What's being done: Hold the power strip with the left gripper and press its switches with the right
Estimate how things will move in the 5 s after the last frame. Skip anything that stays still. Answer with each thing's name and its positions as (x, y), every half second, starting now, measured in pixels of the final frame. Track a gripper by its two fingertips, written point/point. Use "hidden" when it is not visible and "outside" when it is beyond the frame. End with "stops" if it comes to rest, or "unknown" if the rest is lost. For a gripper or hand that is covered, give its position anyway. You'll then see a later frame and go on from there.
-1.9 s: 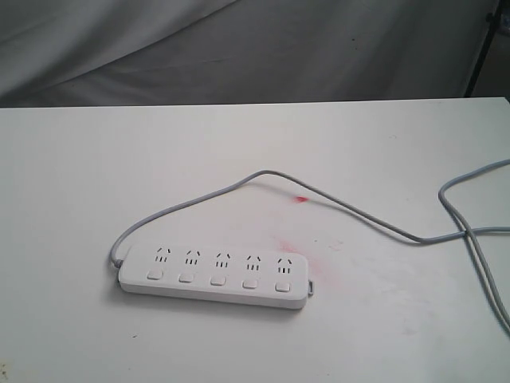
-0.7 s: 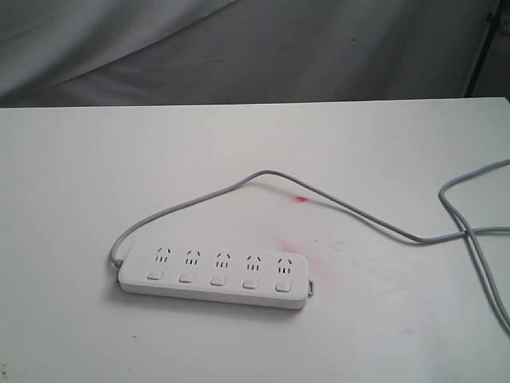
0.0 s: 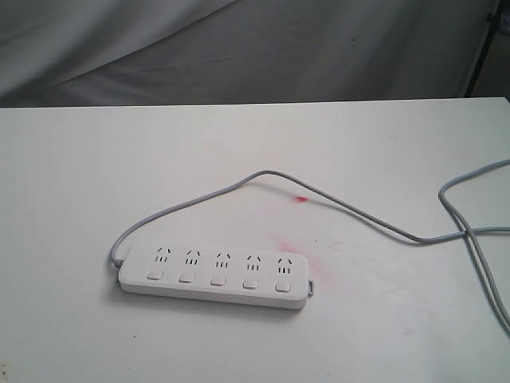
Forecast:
robot's left gripper: outside outside outside outside outside outside (10, 177)/(10, 180) (51, 170)/(43, 213) (62, 164)/(54, 212) (82, 194)/(72, 238) (130, 222)/(109, 271)

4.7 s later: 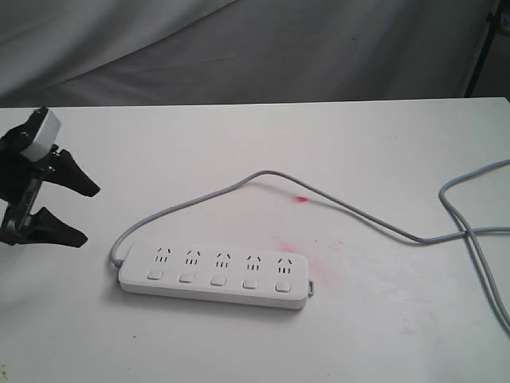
robot's left gripper: (101, 199)/(87, 245) (130, 238)/(108, 289) (131, 233)/(114, 283) (160, 245)/(140, 296) (157, 251)/(137, 299) stops

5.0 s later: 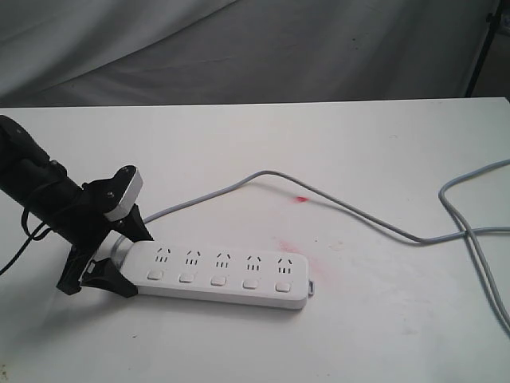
robot's right gripper: outside outside outside outside outside outside outside outside outside outside (398, 21)/(398, 21)

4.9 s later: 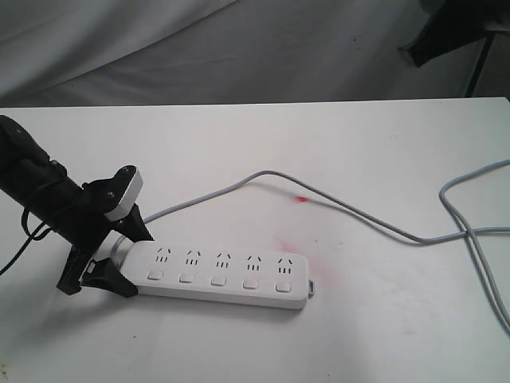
robot's right gripper: (423, 10)/(423, 10) (307, 110)/(307, 110) (223, 166)/(224, 165) (190, 208)/(214, 153) (176, 222)/(196, 156) (170, 227)/(197, 168) (162, 237)/(188, 183) (138, 258)/(161, 199) (141, 268)/(164, 209) (141, 268)/(164, 210) (146, 269)/(167, 210)

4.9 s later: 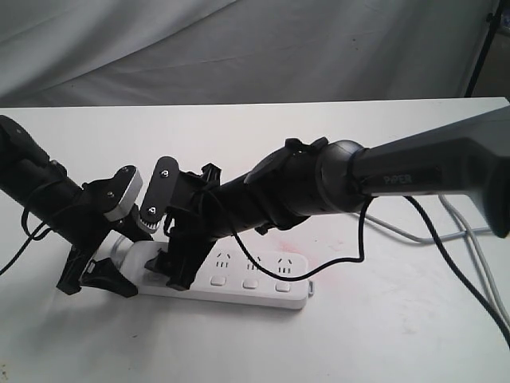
robot's right gripper: (145, 268)/(167, 210) (148, 273)/(166, 213) (148, 278)/(163, 217) (143, 277)/(158, 215) (137, 277)/(154, 213) (126, 263)/(148, 199) (137, 269)/(155, 204) (157, 263)/(174, 202) (163, 268)/(178, 205) (169, 273)/(182, 212) (174, 273)/(186, 212)

